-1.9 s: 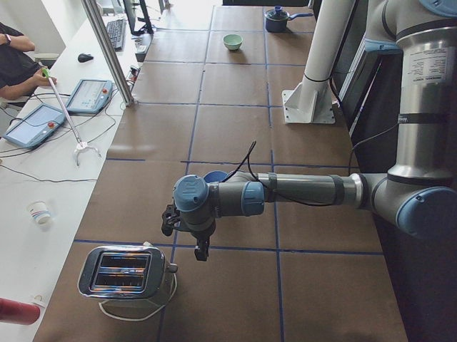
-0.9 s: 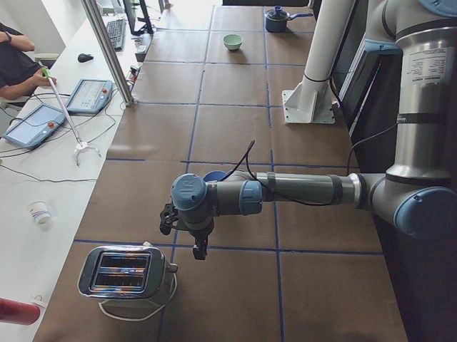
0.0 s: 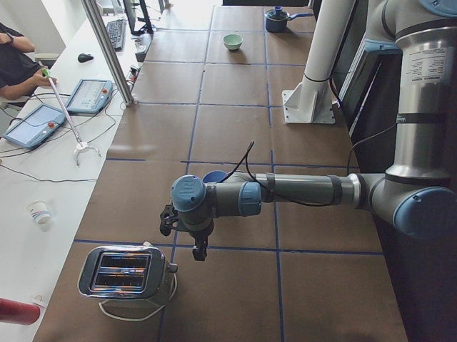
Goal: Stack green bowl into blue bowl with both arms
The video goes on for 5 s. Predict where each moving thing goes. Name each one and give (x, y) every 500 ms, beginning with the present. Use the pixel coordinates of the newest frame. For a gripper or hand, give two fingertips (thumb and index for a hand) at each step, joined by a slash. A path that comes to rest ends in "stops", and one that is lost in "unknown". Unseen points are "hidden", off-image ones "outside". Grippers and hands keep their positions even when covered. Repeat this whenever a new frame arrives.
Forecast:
green bowl: (233, 42) (233, 42) (233, 42) (233, 42) (232, 42) (231, 41) (230, 41) (228, 37) (226, 33) (224, 30) (221, 28)
hand on the right: (2, 35)/(0, 41) (18, 49)/(19, 57) (31, 59)/(35, 68) (39, 62)/(43, 69) (44, 65)/(49, 71) stops
robot's left gripper: (205, 255)/(209, 228) (204, 253)/(208, 227) (204, 253)/(209, 227) (205, 253)/(209, 227) (205, 253)/(209, 227) (205, 253)/(209, 227) (205, 253)/(209, 227) (203, 251)/(207, 224) (197, 234)/(201, 211) (206, 216)/(207, 195) (215, 207)/(216, 187)
robot's right gripper: (233, 3)/outside (231, 4)/outside (228, 14)/(230, 10) (229, 30)/(231, 26) (232, 41)/(234, 35) (233, 42)/(235, 38) (233, 39)/(233, 39) (231, 34)/(231, 34) (230, 33)/(230, 32) (226, 28)/(226, 28) (223, 27)/(223, 27)

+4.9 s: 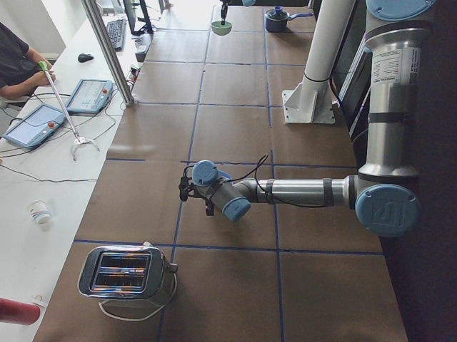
green bowl: (221, 28) (221, 28) (220, 27) (218, 27) (215, 26) (212, 25) (212, 29) (216, 44) (219, 60) (222, 73) (224, 82)
blue bowl: (218, 180) (217, 174) (216, 168) (215, 152) (214, 122) (218, 103) (226, 102) stops
robot's left gripper: (213, 208)/(214, 188) (219, 204)/(220, 188) (219, 195)/(220, 194) (214, 167)/(214, 166) (214, 124)/(214, 123) (223, 108)/(223, 107) (232, 108)/(231, 105) (227, 110)/(223, 99) (218, 112)/(213, 96) (212, 121)/(208, 104) (209, 132)/(206, 114)
robot's right gripper: (223, 27)/(224, 27) (222, 27)/(223, 27) (222, 26)/(222, 26) (221, 26)/(221, 26) (218, 26)/(218, 26) (216, 25)/(216, 25) (214, 25)/(214, 25) (211, 31)/(212, 31) (215, 50)/(215, 50) (224, 76)/(224, 75) (230, 85)/(230, 84)

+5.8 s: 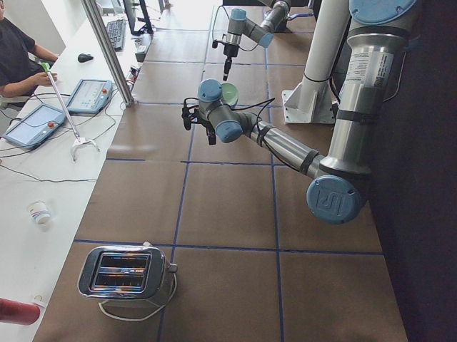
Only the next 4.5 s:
robot's left gripper: (212, 144)/(209, 126) (211, 166)/(210, 146) (209, 204)/(213, 182) (214, 239)/(220, 215) (221, 258)/(226, 233) (219, 259)/(223, 233) stops
robot's right gripper: (222, 79)/(224, 77) (214, 66)/(215, 61) (214, 45)/(213, 39) (220, 27)/(219, 22) (224, 20)/(224, 15) (225, 17)/(225, 11) (226, 12)/(226, 7) (227, 6)/(228, 2) stops

